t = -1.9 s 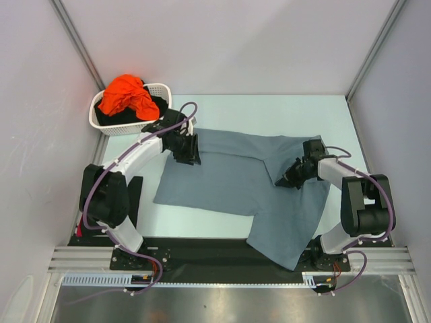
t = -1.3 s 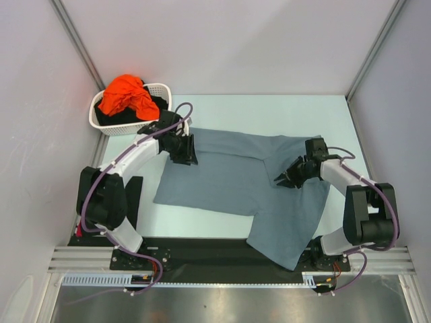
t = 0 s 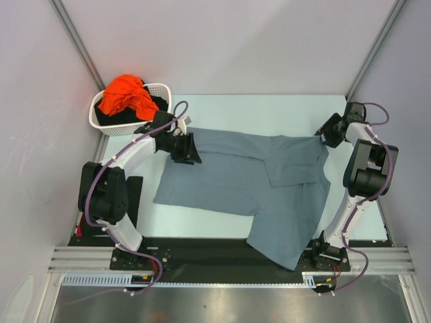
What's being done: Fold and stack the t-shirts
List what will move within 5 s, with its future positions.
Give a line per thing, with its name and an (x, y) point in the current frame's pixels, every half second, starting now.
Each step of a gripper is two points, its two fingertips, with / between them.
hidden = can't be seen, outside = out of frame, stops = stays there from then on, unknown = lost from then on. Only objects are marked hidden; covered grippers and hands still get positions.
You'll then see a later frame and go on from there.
robot's left gripper: (194, 163)/(201, 162) (183, 160)/(190, 158) (180, 157)/(187, 155) (180, 156)/(186, 154) (222, 171)/(230, 170) (264, 182)/(268, 180) (269, 181)/(273, 179) (271, 180)/(274, 178) (270, 181)/(275, 177) (272, 181)/(274, 179) (273, 181)/(273, 181)
robot's right gripper: (316, 135)/(324, 142) (317, 136)/(321, 140) (324, 139)/(324, 139) (332, 136)/(338, 141) (313, 176)/(323, 184) (306, 174)/(315, 182) (306, 173)/(314, 181) (307, 174)/(315, 183) (309, 176)/(316, 184) (312, 177)/(317, 184) (314, 177)/(317, 181)

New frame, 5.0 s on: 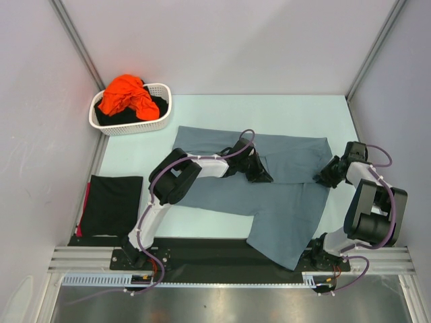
grey-blue t-shirt: (254, 186) (254, 186) (254, 186) (254, 186) (254, 186) (254, 186) (254, 186) (254, 186) (257, 183) (260, 180) (264, 174)
robot's left gripper: (273, 181)/(273, 181) (271, 181)/(271, 181) (268, 182)/(268, 182) (265, 181)/(266, 181) (242, 160)/(250, 159) (198, 133)/(205, 131) (192, 144)/(199, 141) (191, 143)/(198, 141) (191, 143)/(197, 140) (192, 140)/(197, 138) (190, 136)/(197, 133)
robot's right gripper: (315, 178)/(317, 181) (318, 180)/(318, 180) (316, 188)/(316, 188) (313, 197)/(313, 197) (318, 163)/(328, 173) (322, 135)/(328, 140) (319, 138)/(325, 143) (323, 140)/(329, 145) (327, 143)/(327, 143) (328, 132)/(328, 132) (325, 114)/(331, 118)

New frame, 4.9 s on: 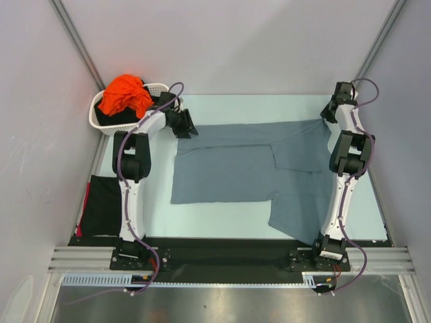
robot's left gripper: (191, 137)/(198, 134) (192, 134)/(201, 133) (176, 191)/(184, 187) (169, 205)/(175, 198) (171, 204)/(176, 198) (176, 200)/(176, 199) (178, 198)/(178, 198) (178, 198)/(178, 198) (178, 198)/(178, 198) (172, 201)/(172, 201) (170, 203)/(170, 203)
robot's right gripper: (325, 117)/(328, 119) (337, 103)/(354, 116) (288, 118)/(310, 127) (278, 155)/(299, 162) (302, 165)/(323, 175) (316, 187)/(327, 196) (319, 210)/(326, 219) (319, 217)/(325, 225) (320, 218)/(320, 218) (322, 219)/(322, 219) (328, 206)/(328, 206)

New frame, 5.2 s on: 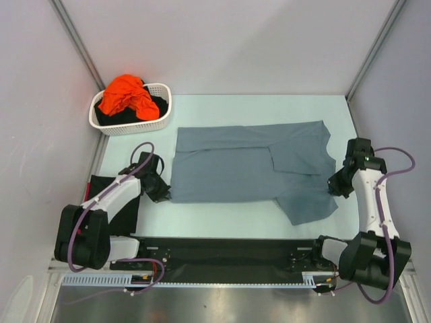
grey-blue t-shirt: (261, 168) (261, 159) (260, 154) (259, 151) (258, 150) (258, 149) (257, 149) (257, 149) (256, 155) (254, 165) (253, 169)
robot's left gripper: (169, 197)/(169, 197) (170, 179)/(170, 179) (176, 161)/(176, 161) (176, 157)/(176, 157) (177, 155)/(177, 155) (178, 153)/(178, 153) (178, 152)/(178, 152) (178, 152)/(178, 152) (171, 173)/(171, 173) (168, 200)/(168, 200) (168, 208)/(168, 208)
robot's right gripper: (332, 193)/(332, 193) (331, 170)/(331, 170) (328, 155)/(328, 155) (323, 145)/(323, 145) (322, 138)/(322, 138) (321, 138)/(321, 138) (319, 136)/(319, 136) (315, 145)/(315, 145) (323, 176)/(323, 176) (327, 204)/(327, 204) (328, 209)/(328, 209)

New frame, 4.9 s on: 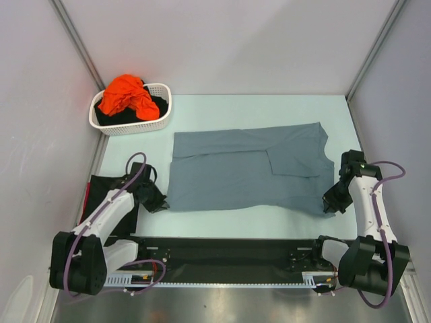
grey-blue t-shirt: (253, 170) (254, 165) (255, 158) (255, 154) stops
robot's left gripper: (167, 207)/(167, 207) (168, 193)/(168, 193) (173, 173)/(173, 173) (175, 161)/(175, 161) (175, 160)/(175, 160) (174, 160)/(174, 160) (173, 158)/(173, 158) (173, 158)/(173, 158) (174, 157)/(174, 157) (167, 157)/(177, 149) (173, 157)/(188, 153)
robot's right gripper: (327, 211)/(327, 211) (331, 181)/(331, 181) (317, 152)/(317, 152) (318, 140)/(318, 140) (318, 141)/(318, 141) (317, 143)/(317, 143) (319, 143)/(319, 143) (317, 144)/(317, 144) (315, 142)/(315, 142) (313, 132)/(319, 136) (326, 149)/(338, 160)

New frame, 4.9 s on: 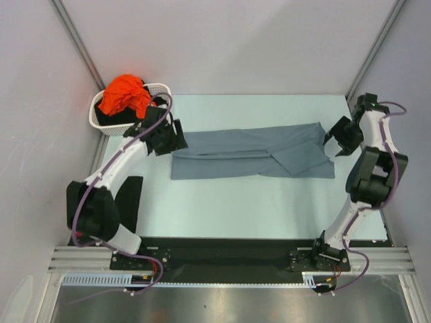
robot's left gripper: (170, 151)/(186, 147) (175, 186)/(189, 179) (173, 185)/(184, 175) (175, 177)/(177, 175) (176, 176)/(176, 176) (164, 180)/(171, 175) (185, 167)/(189, 164) (186, 171)/(190, 169) stops
robot's right gripper: (324, 145)/(336, 155) (322, 171)/(331, 184) (322, 170)/(330, 183) (323, 170)/(329, 181) (330, 175)/(330, 175) (319, 144)/(328, 151) (271, 155)/(271, 155) (265, 162)/(265, 162) (264, 160)/(264, 160) (263, 155)/(263, 155) (263, 153)/(263, 153)

